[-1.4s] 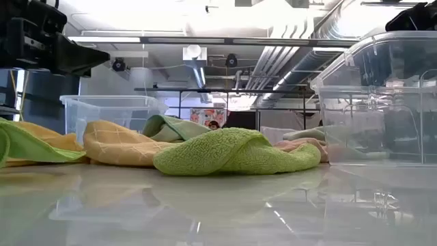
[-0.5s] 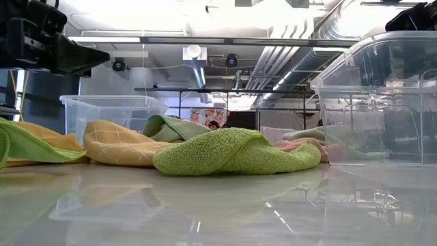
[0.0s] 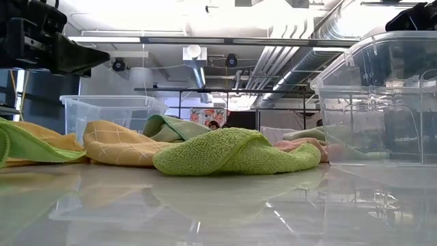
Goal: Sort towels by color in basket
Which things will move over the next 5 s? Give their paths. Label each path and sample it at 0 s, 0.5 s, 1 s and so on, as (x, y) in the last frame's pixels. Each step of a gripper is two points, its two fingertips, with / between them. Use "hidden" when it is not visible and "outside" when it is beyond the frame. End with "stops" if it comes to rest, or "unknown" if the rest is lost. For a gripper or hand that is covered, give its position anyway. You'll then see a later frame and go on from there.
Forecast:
robot's left gripper: (109, 58)/(109, 58) (109, 58)/(109, 58) (111, 49)/(111, 49) (110, 34)/(110, 34) (110, 24)/(109, 24) (112, 33)/(112, 33) (113, 36)/(113, 36) (116, 42)/(116, 42) (117, 31)/(117, 31) (123, 13)/(123, 13) (129, 24)/(129, 24)
robot's right gripper: (351, 60)/(351, 60) (351, 60)/(351, 60) (351, 60)/(351, 60) (347, 56)/(347, 56) outside outside outside outside outside outside outside

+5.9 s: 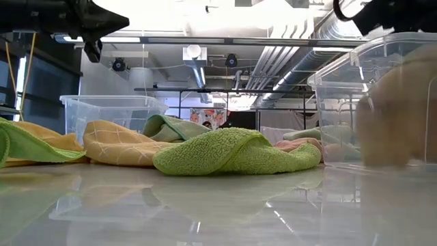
mustard yellow towel: (403, 109) (399, 130) stops
light green cloth: (22, 143) (22, 143) (22, 143) (22, 143) (8, 140) (40, 124) (133, 77) (138, 54) (134, 60) (120, 102) (115, 129)
robot's left gripper: (130, 24)/(130, 24) (132, 31)/(132, 31) (75, 19)/(75, 19) outside outside (13, 88)/(12, 87) (138, 48)/(138, 48) (141, 34)/(141, 34) (125, 36)/(125, 36) (113, 87)/(114, 87) (108, 90)/(115, 90)
robot's right gripper: outside/(436, 77) outside/(387, 12) outside outside outside outside/(280, 9) outside/(266, 7) (247, 3)/(253, 14) (248, 20)/(258, 30) (246, 18)/(254, 28) (246, 19)/(254, 28)

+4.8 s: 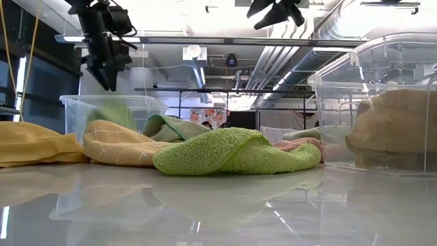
light green cloth: (113, 123) (117, 138) stops
golden yellow towel: (36, 145) (36, 145) (36, 145) (36, 145) (36, 145) (36, 145) (35, 150) (53, 116) (96, 31) (207, 20) (231, 23)
robot's left gripper: (108, 90)/(114, 90) (114, 74)/(119, 74) (123, 25)/(123, 23) (128, 15)/(128, 14) (81, 73)/(79, 70) (22, 130)/(27, 131) (6, 162)/(7, 165) outside (128, 12)/(128, 12) (223, 4)/(223, 3) outside
robot's right gripper: (246, 19)/(254, 28) (246, 19)/(254, 29) (246, 19)/(254, 29) (245, 17)/(253, 28) (249, 21)/(256, 32) (249, 21)/(255, 32) (248, 21)/(255, 32) (248, 21)/(256, 32) (240, 5)/(245, 19) outside outside/(234, 7)

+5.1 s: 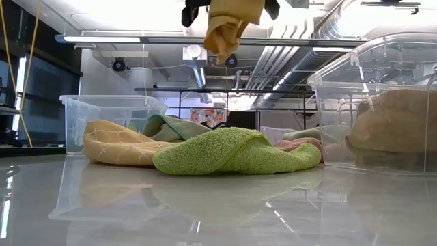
mustard yellow towel: (399, 130) (399, 130) (399, 131) (399, 134) (399, 136) stops
golden yellow towel: (231, 24) (326, 36) (402, 45) (401, 86) (406, 104) (405, 105) (404, 106) (403, 107) (401, 103) stops
sage green towel: (176, 133) (176, 133) (176, 133) (176, 133) (176, 133) (176, 133) (176, 133) (176, 133) (176, 133) (176, 133) (181, 125)
robot's left gripper: (230, 2)/outside (219, 17)/(222, 6) (219, 19)/(223, 9) (219, 20)/(223, 10) (219, 20)/(223, 10) (219, 20)/(223, 10) (219, 20)/(223, 10) (207, 32)/(209, 22) (179, 80)/(181, 73) (197, 122)/(207, 119) (192, 159)/(196, 160)
robot's right gripper: outside/(235, 7) (333, 8)/(333, 9) outside (406, 72)/(405, 73) outside (418, 52)/(418, 63) (429, 135)/(429, 136) (390, 70)/(397, 79) (299, 8)/(305, 22) (269, 6)/(275, 20) (259, 5)/(265, 21)

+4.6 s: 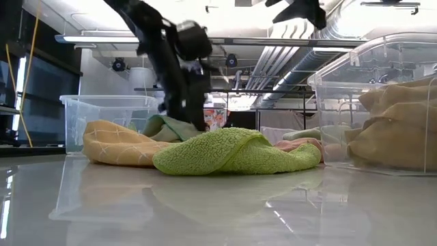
mustard yellow towel: (399, 139) (399, 139) (399, 139) (399, 139) (399, 139) (399, 139) (399, 139) (399, 139) (395, 139) (391, 139) (390, 139)
sage green towel: (176, 133) (182, 123) (148, 78) (114, 79) (111, 107) (117, 123) (119, 130) stops
orange checked towel: (128, 146) (128, 146) (128, 146) (128, 146) (128, 146) (128, 146) (128, 146) (128, 146) (128, 146) (132, 145) (177, 110)
clear plastic bin: (384, 105) (384, 105) (384, 105) (384, 105) (384, 105) (384, 105) (384, 105) (384, 105) (379, 104) (375, 103) (375, 103)
robot's left gripper: (192, 136)/(203, 135) (192, 153)/(194, 153) (167, 49)/(168, 49) (123, 77)/(124, 77) (119, 74)/(129, 73) (117, 109)/(124, 108) (131, 79)/(136, 78) (153, 39)/(156, 35) (144, 45)/(145, 40) (144, 44)/(146, 40) (137, 42)/(140, 38)
robot's right gripper: (265, 6)/(271, 21) (259, 5)/(265, 21) (256, 5)/(263, 20) (255, 7)/(261, 21) (254, 4)/(260, 19) (254, 8)/(260, 22) (256, 21)/(262, 36) (196, 49)/(203, 65) (147, 118)/(165, 130) (152, 169)/(158, 171) (185, 96)/(185, 96)

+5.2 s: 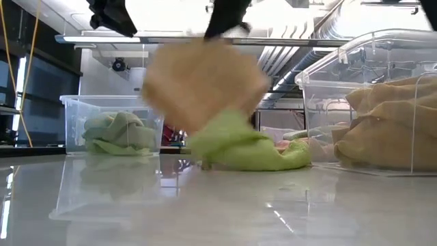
mustard yellow towel: (390, 139) (390, 139) (390, 139) (390, 142) (390, 147) (390, 147) (390, 147) (387, 148) stops
golden yellow towel: (393, 101) (393, 101) (393, 104) (393, 114) (392, 125) (392, 125) (392, 125) (389, 128) stops
orange checked towel: (205, 87) (320, 25) (361, 36) (387, 66) (389, 89) (388, 92) (386, 96) (382, 99) (374, 99) stops
lime green terry towel: (242, 146) (229, 153) stops
robot's left gripper: (133, 38)/(136, 34) (132, 35)/(135, 32) (134, 34)/(136, 31) (140, 28)/(143, 24) (142, 28)/(145, 24) (142, 28)/(145, 24) (142, 28)/(145, 24) (144, 30)/(147, 27) (144, 30)/(147, 27) (146, 27)/(148, 22) (151, 27)/(154, 21)
robot's right gripper: (208, 41)/(208, 41) outside outside (381, 31)/(381, 31) (397, 78)/(389, 83) outside/(430, 8) (434, 88)/(433, 90) (422, 138)/(421, 139) (386, 63)/(388, 70) (307, 24)/(317, 35) (304, 95)/(314, 95)

